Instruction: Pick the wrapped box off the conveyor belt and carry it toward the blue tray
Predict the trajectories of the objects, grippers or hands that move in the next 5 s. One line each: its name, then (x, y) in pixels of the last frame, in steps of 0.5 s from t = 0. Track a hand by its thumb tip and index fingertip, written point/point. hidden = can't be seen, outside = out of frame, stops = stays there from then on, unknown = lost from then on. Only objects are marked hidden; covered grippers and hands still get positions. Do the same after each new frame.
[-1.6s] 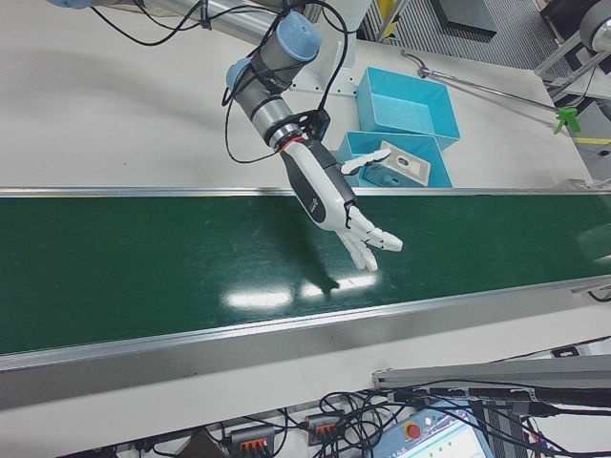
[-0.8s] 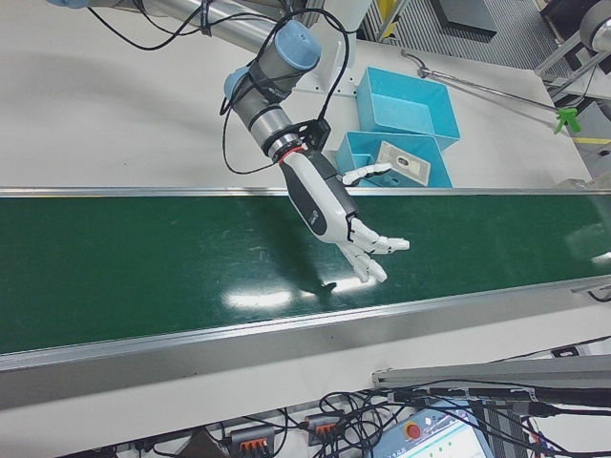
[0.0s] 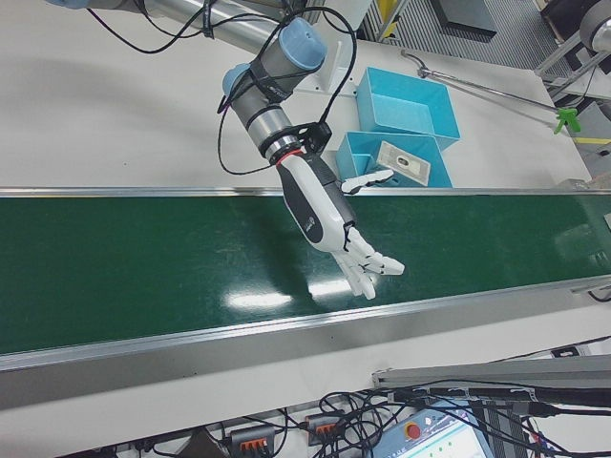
white wrapped box: (609, 220) (606, 221) (604, 222) (601, 223) (598, 222) (594, 220) (590, 219) (584, 219) (577, 219) (570, 219) (561, 219)
five-fingered robot hand: (392, 173)/(403, 269) (392, 171)/(402, 269) (392, 170)/(402, 269) (393, 169)/(401, 269) (394, 167)/(404, 266) (395, 165)/(407, 264) (397, 163)/(410, 262) (399, 161)/(412, 259) (400, 159)/(413, 256) (401, 158)/(415, 253) (406, 160)/(422, 250)

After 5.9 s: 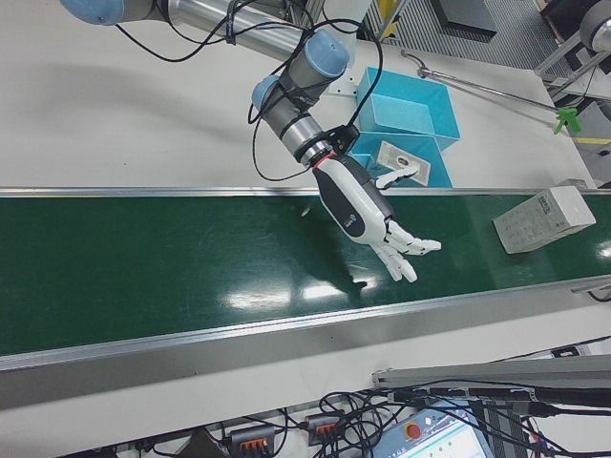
white wrapped box: (544, 219) (532, 220) (521, 220) (509, 221) (496, 221) (483, 222) (470, 222) (457, 222) (445, 222) (438, 217) (440, 203)
five-fingered robot hand: (418, 168)/(440, 246) (419, 168)/(440, 251) (420, 167)/(439, 256) (421, 167)/(439, 260) (421, 169)/(440, 262) (422, 171)/(440, 264) (422, 173)/(440, 265) (420, 174)/(436, 267) (419, 175)/(434, 268) (418, 174)/(436, 262) (415, 169)/(440, 241)

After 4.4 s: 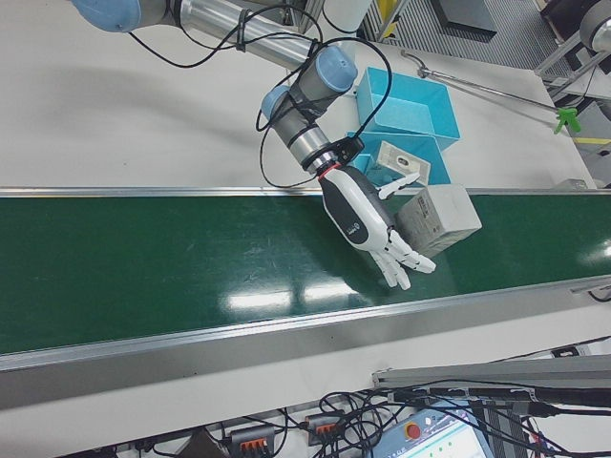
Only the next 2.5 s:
white wrapped box: (437, 220) (439, 207) (441, 193) (442, 174) (441, 145) (441, 120)
five-fingered robot hand: (418, 176)/(434, 268) (416, 170)/(439, 247) (414, 165)/(444, 225) (417, 151)/(446, 202) (429, 119)/(444, 175) (439, 92)/(442, 152)

